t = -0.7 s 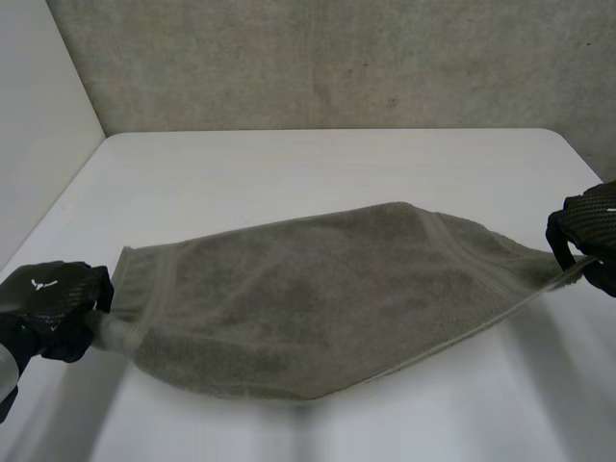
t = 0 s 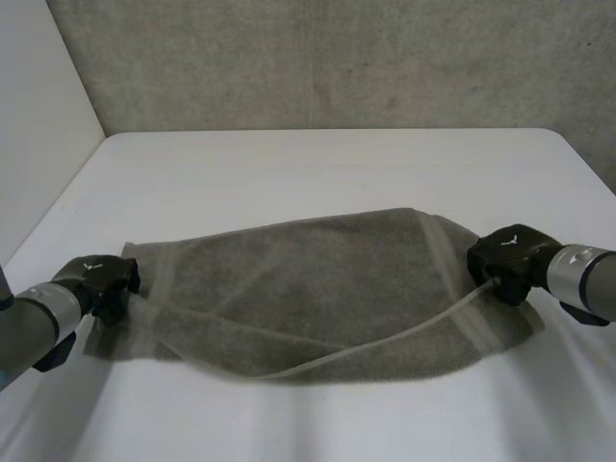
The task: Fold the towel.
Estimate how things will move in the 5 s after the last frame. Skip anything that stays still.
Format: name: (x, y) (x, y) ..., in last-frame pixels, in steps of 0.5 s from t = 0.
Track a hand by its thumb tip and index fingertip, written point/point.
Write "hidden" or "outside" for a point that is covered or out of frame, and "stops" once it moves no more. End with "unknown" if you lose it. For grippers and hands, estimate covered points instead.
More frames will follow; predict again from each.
gray towel: (320, 301) (319, 302) (318, 303) (318, 304) (318, 301) (314, 243) (294, 110) (302, 239) (319, 296) (319, 276) (323, 263)
left hand: (122, 309)/(135, 290) (120, 315)/(133, 295) (118, 322)/(131, 301) (115, 328)/(129, 307) (115, 323)/(129, 303) (109, 246)/(118, 224) (107, 126)/(108, 100) (131, 295)/(141, 271) (108, 345)/(121, 317) (125, 291)/(133, 263) (139, 261)/(145, 235)
right hand: (498, 291)/(479, 283) (506, 311)/(481, 294) (515, 332)/(483, 305) (524, 352)/(484, 316) (527, 342)/(487, 293) (509, 205)/(491, 190) (519, 83)/(503, 69) (511, 274)/(496, 266) (571, 304)/(554, 301) (506, 225)/(494, 213) (484, 198)/(475, 180)

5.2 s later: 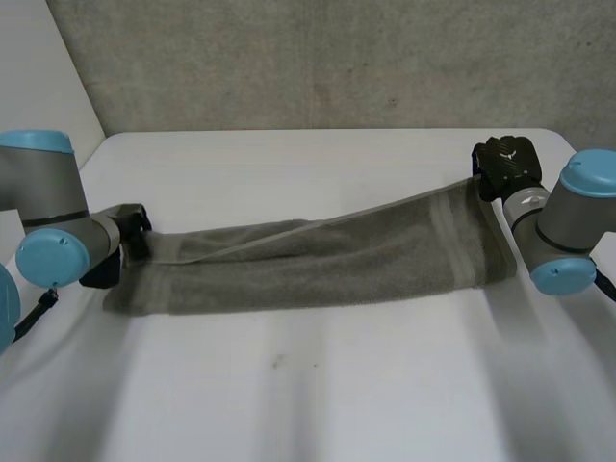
gray towel: (325, 260) (312, 258) (312, 260) (312, 260) (319, 263) (338, 269) (356, 276) (345, 276) (338, 276) (333, 272) (312, 277)
left hand: (143, 254)/(149, 229) (157, 260)/(152, 206) (138, 261)/(131, 190) (148, 279)/(142, 203) (154, 291)/(149, 212) (155, 293)/(150, 213) (156, 294)/(151, 214) (171, 299)/(169, 218) (214, 297)/(220, 207) (223, 291)/(229, 201) (247, 268)/(250, 179)
right hand: (483, 194)/(475, 174) (477, 195)/(468, 127) (506, 191)/(489, 108) (500, 246)/(485, 190) (472, 271)/(457, 231) (412, 251)/(391, 210) (351, 230)/(325, 189) (310, 321)/(265, 264) (443, 317)/(413, 250) (437, 272)/(420, 238) (373, 278)/(350, 213)

